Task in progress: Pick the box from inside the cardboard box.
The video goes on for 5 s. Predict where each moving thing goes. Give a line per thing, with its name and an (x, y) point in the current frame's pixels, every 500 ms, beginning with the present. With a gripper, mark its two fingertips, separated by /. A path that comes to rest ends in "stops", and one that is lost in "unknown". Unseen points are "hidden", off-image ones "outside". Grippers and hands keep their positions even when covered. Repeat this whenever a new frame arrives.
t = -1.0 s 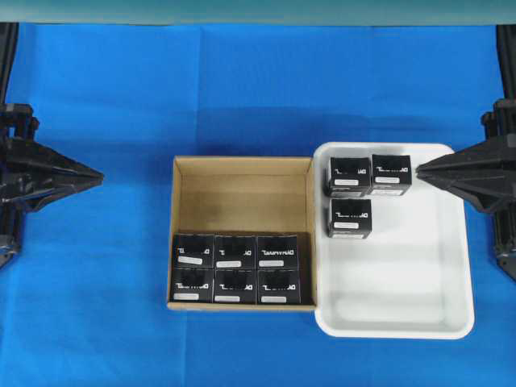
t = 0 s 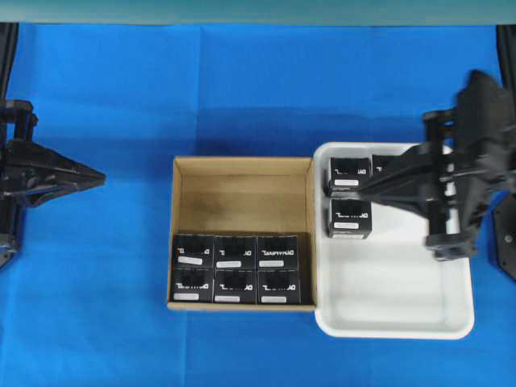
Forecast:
small black box with white label: (277, 252) (277, 252) (277, 252) (277, 252) (277, 252) (277, 252) (278, 243) (278, 225) stops
robot's left gripper: (79, 164)/(79, 164) (78, 164)/(78, 164) (62, 158)/(62, 158) stops
robot's right gripper: (366, 199)/(366, 192) (313, 225)/(314, 220) (288, 236)/(289, 231) (279, 254)/(279, 232) (272, 280)/(268, 225) (269, 275)/(265, 223) (272, 273)/(269, 221) (273, 250)/(270, 200) (273, 249)/(270, 199) (273, 247)/(270, 206) (273, 248)/(271, 216)

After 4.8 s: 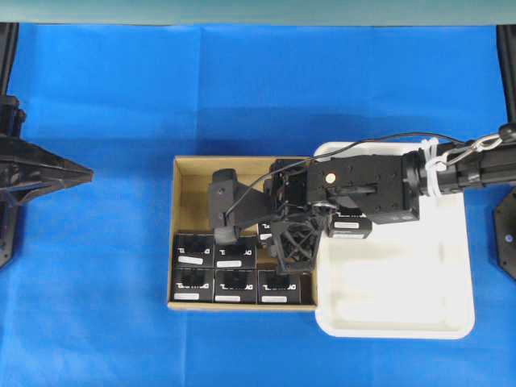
small black box with white label: (278, 227) (293, 212) (342, 190) (377, 193) (405, 210) (404, 214) (400, 216) (395, 218) stops
robot's right gripper: (273, 249)/(271, 218) (273, 227)/(272, 194) (322, 205)/(320, 166) (387, 216)/(386, 179) (408, 233)/(407, 199) (396, 239)/(395, 206) (388, 242)/(387, 210) (386, 241)/(385, 209) (386, 250)/(385, 201) (380, 246)/(378, 195) (383, 231)/(382, 175)

